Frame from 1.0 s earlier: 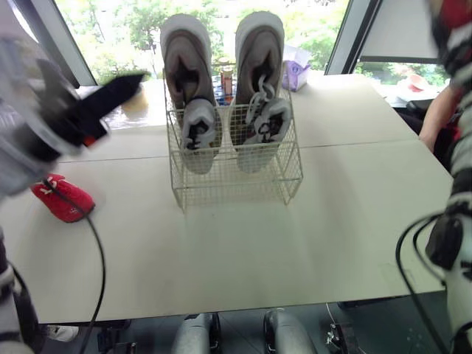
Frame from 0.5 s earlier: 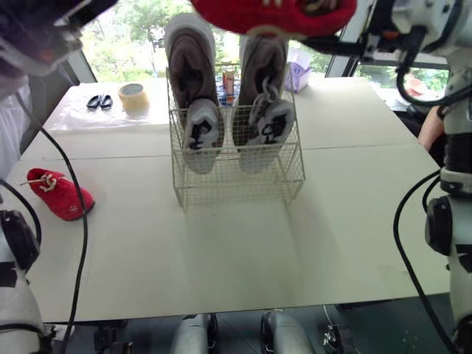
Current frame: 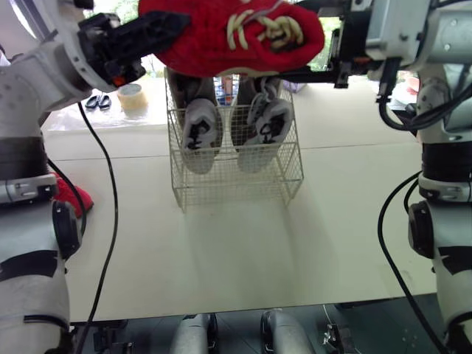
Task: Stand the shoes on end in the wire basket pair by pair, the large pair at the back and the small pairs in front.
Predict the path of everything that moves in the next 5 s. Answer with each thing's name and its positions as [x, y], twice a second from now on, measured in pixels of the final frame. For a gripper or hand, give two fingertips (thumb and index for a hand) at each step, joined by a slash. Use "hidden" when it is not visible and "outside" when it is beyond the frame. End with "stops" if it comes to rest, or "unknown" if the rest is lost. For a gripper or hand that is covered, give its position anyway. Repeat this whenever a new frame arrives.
small red shoe: [232, 35] [221, 44] [215, 29] [227, 39] [246, 53] [276, 70] [285, 110] [277, 149] [274, 163] [274, 162] [279, 163]
left gripper: [190, 18]/[181, 31] [183, 40]/[177, 53] [187, 31]/[185, 47] [198, 46]/[194, 59] [199, 78]/[192, 85] [186, 134]/[174, 132] [176, 165]/[163, 160] [170, 163]/[158, 159] [162, 164]/[151, 161] [105, 144]/[96, 147] outside
right gripper: [265, 76]/[286, 6] [276, 69]/[291, 21] [329, 0]/[308, 25] [315, 0]/[299, 17] [305, 9]/[297, 11] [302, 30]/[306, 11] [290, 83]/[290, 60] [277, 132]/[274, 113] [291, 143]/[287, 112] [316, 109]/[306, 58] [288, 239]/[263, 192]
human hand on the right: outside outside [412, 119]/[414, 130] [414, 112]/[411, 123] [414, 107]/[408, 119] [409, 105]/[405, 118] outside [414, 108]/[406, 114] outside outside [417, 110]/[407, 114]

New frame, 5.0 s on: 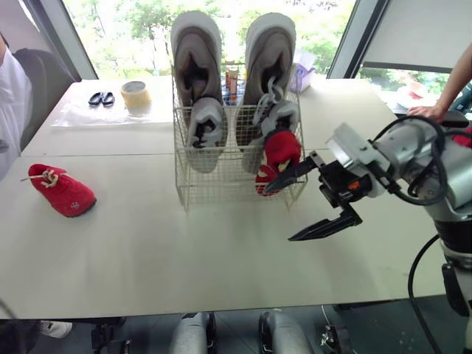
small red shoe: [62, 195] [66, 190] [43, 181] [34, 56] [137, 68] [185, 113] [192, 139] [205, 137] [207, 147] [208, 161] [211, 169]
left gripper: outside [53, 179]/[49, 174] [40, 175]/[35, 170] [10, 49]/[4, 44] [120, 50]/[114, 47] [174, 102]/[164, 98] [181, 136]/[168, 132] [195, 133]/[182, 129] [199, 142]/[186, 139] [194, 156]/[177, 153] [189, 164]/[167, 159]
right gripper: [288, 239]/[263, 192] [291, 249]/[266, 196] [287, 241]/[270, 191] [315, 95]/[296, 63] [305, 161]/[286, 130] [306, 182]/[293, 154] [307, 179]/[296, 152] [304, 181]/[294, 154] [302, 185]/[293, 158] [303, 190]/[294, 164] [304, 195]/[295, 169]
human hand on the right: [417, 110]/[407, 114] [418, 111]/[409, 118] [413, 112]/[404, 122] outside outside outside outside outside [422, 116]/[417, 123] [419, 115]/[414, 123] [415, 114]/[412, 122]

